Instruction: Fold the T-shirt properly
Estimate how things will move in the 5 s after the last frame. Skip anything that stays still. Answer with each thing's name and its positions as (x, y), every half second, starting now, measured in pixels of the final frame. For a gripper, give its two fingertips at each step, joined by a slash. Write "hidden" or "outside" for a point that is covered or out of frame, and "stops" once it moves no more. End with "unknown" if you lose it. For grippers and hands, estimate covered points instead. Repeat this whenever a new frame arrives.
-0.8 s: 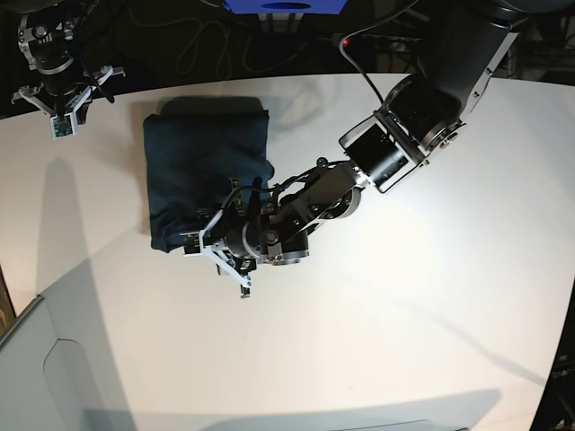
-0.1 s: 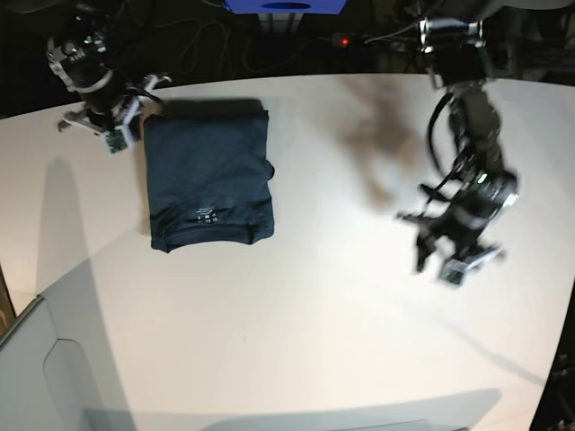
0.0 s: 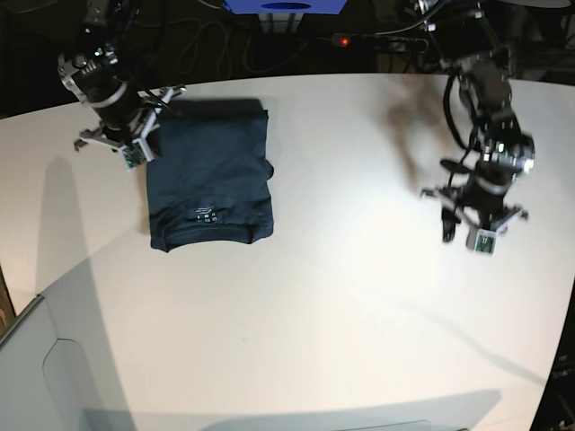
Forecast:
robot's left gripper: (475, 249)/(455, 246) (508, 173)/(491, 174) (501, 169)/(483, 170) (501, 169)/(484, 171) (503, 168)/(485, 170) (501, 165)/(483, 166) (500, 162)/(482, 164) (494, 155)/(477, 157) (494, 153)/(477, 155) (492, 150)/(475, 151) (496, 128)/(480, 128)
robot's right gripper: (149, 163)/(147, 164) (225, 157)/(223, 158) (224, 149)/(222, 150) (220, 144)/(218, 146) (163, 162)/(161, 163) (145, 155)/(143, 156) (129, 154)/(126, 155) (123, 143)/(121, 143) (128, 135)/(125, 135) (134, 130)/(132, 131) (98, 115)/(96, 115)

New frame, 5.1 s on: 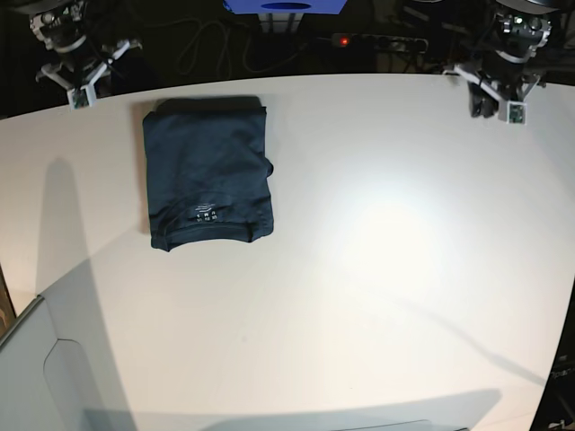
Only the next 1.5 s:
robot's left gripper: (493, 113)/(485, 113) (467, 29)/(467, 29) (407, 8)/(407, 8) (385, 22)/(385, 22)
robot's right gripper: (98, 98)/(95, 98) (113, 47)/(111, 47) (167, 38)/(165, 39) (185, 28)/(183, 28)

